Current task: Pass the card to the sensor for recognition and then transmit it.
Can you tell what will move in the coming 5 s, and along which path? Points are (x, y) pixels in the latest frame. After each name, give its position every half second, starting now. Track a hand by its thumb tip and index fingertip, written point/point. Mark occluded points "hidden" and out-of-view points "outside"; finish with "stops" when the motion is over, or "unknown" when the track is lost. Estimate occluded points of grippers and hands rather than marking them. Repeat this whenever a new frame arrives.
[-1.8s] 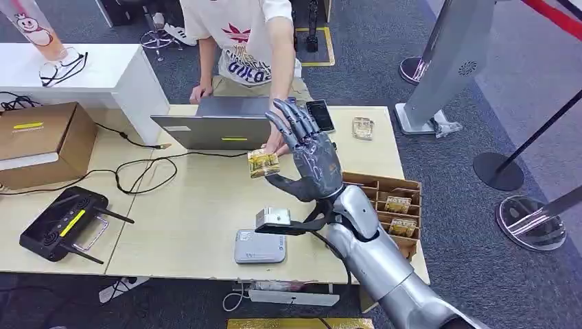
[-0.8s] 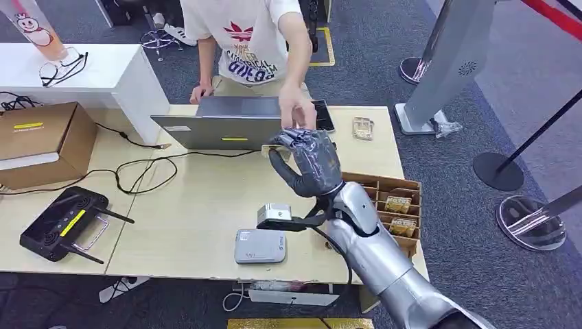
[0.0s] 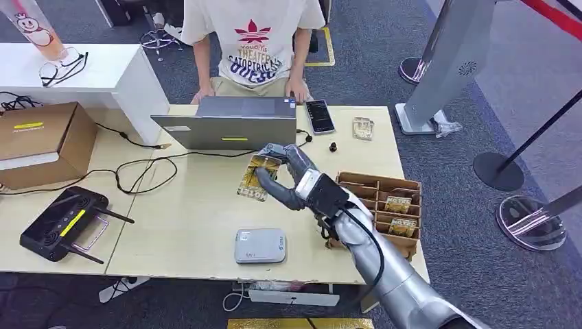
yellow hotel card: (259, 177) (247, 218) (243, 244) (253, 246) (256, 240) (247, 230) (245, 225) (249, 223) (256, 226) (262, 231) (268, 235)
robot hand: (258, 171)/(259, 153) (245, 212)/(245, 195) (241, 239)/(242, 221) (252, 241)/(255, 224) (255, 233)/(258, 217) (246, 224)/(249, 208) (244, 219)/(247, 204) (250, 218)/(251, 202) (256, 223)/(256, 207) (263, 229)/(263, 213) (268, 234)/(268, 219)
human hand on the right: (287, 95)/(298, 103) (294, 95)/(298, 103) (298, 96)/(298, 104) (298, 97)/(298, 104) (298, 96)/(298, 104) (306, 89)/(310, 95) (320, 95)/(326, 106) (319, 91)/(325, 103) (309, 87)/(315, 95) (299, 91)/(305, 100) (291, 95)/(296, 104)

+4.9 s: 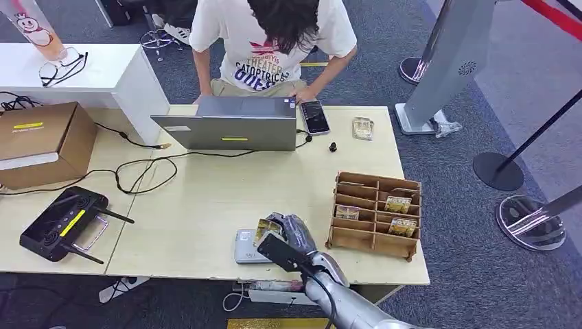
yellow hotel card: (267, 234) (271, 236) (274, 237) (276, 238) (277, 234) (277, 219) (276, 204) (290, 160) (299, 111) (303, 78) (304, 83)
robot hand: (267, 234)/(267, 218) (271, 235)/(271, 220) (273, 236)/(273, 222) (275, 237)/(275, 223) (276, 234)/(276, 220) (276, 217)/(279, 204) (276, 201)/(281, 187) (292, 155)/(298, 142) (300, 105)/(307, 93) (301, 77)/(306, 63) (301, 84)/(304, 69)
human hand on the right: (291, 95)/(296, 104) (290, 95)/(296, 104) (290, 95)/(296, 104) (291, 95)/(296, 104) (291, 95)/(296, 104) (291, 95)/(296, 104) (291, 95)/(296, 104) (289, 90)/(295, 98) (285, 69)/(290, 76) (286, 67)/(296, 75) (289, 85)/(302, 79)

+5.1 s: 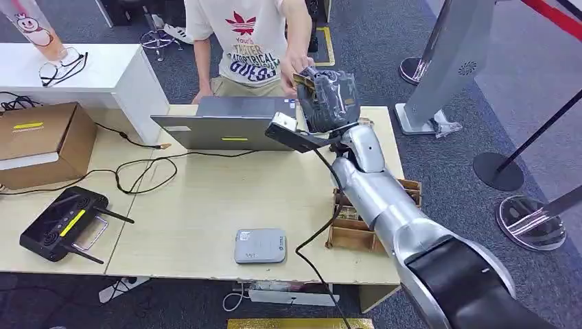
yellow hotel card: (305, 84) (315, 88) hidden (359, 117) stops
robot hand: (301, 85)/(304, 70) (299, 105)/(306, 49) (300, 105)/(321, 41) (323, 110)/(366, 48) (329, 150)/(346, 110) (334, 176)/(339, 147) (339, 192)/(341, 167) (341, 190)/(342, 165) (343, 188)/(343, 162) (346, 189)/(344, 160) (351, 190)/(348, 163)
human hand on the right: (290, 89)/(303, 80) (311, 81)/(320, 87) (364, 114)/(373, 120) (350, 120)/(360, 126) (349, 119)/(361, 126) (330, 111)/(339, 118) (298, 97)/(302, 105) stops

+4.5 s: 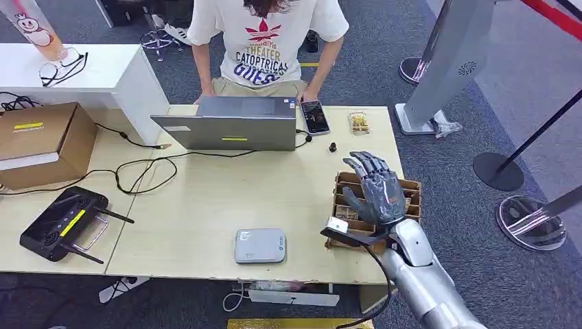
robot hand: (346, 189)/(344, 160) (351, 190)/(348, 163) (356, 191)/(353, 167) (356, 189)/(351, 172) (349, 184)/(346, 179) (350, 183)/(347, 174) (350, 187)/(347, 166) (352, 189)/(347, 163) (354, 188)/(349, 169) (352, 186)/(348, 168) (351, 187)/(349, 174)

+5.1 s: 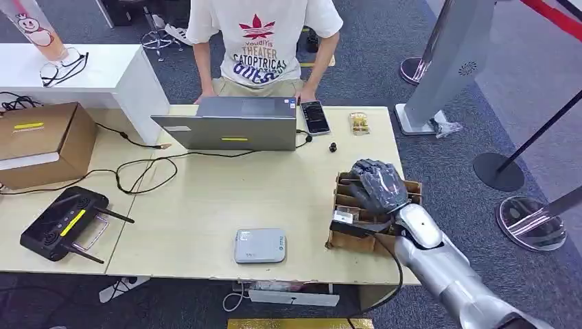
brownish hotel card: (352, 184) (356, 183) (355, 185) (355, 187) (356, 188) (353, 176) (350, 164) (342, 146) (326, 113) (303, 79) (286, 88)
wooden card organizer: (376, 215) (380, 220) (379, 222) (379, 225) stops
robot hand: (352, 185)/(349, 175) (355, 182)/(352, 173) (353, 184)/(352, 174) (352, 187)/(351, 175) (352, 188)/(353, 176) (352, 174)/(352, 162) (351, 160)/(352, 148) (345, 141)/(346, 129) (328, 110)/(328, 97) (304, 79)/(302, 66) (290, 95)/(279, 74)
human hand on the right: (296, 96)/(301, 104) (296, 96)/(301, 104) (296, 96)/(301, 104) (296, 96)/(301, 104) (296, 96)/(301, 104) (296, 96)/(301, 104) (296, 96)/(301, 104) (291, 84)/(289, 84) (294, 75)/(294, 76) (300, 75)/(307, 84) (285, 83)/(292, 93)

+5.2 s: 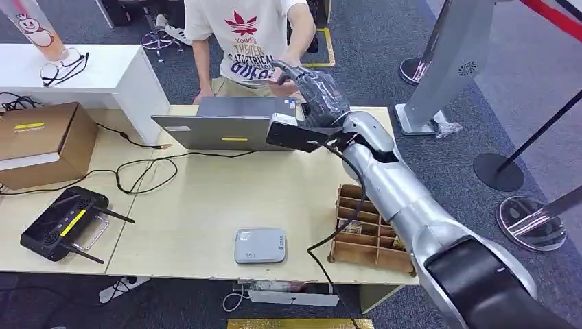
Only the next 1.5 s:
brownish hotel card: (285, 88) (320, 72) (359, 116) (358, 119)
robot hand: (294, 105)/(271, 63) (290, 118)/(272, 60) (270, 133)/(279, 55) (306, 116)/(306, 85)
human hand on the right: (275, 82)/(282, 92) (313, 66)/(321, 73) (360, 105)/(368, 104) (347, 107)/(360, 107)

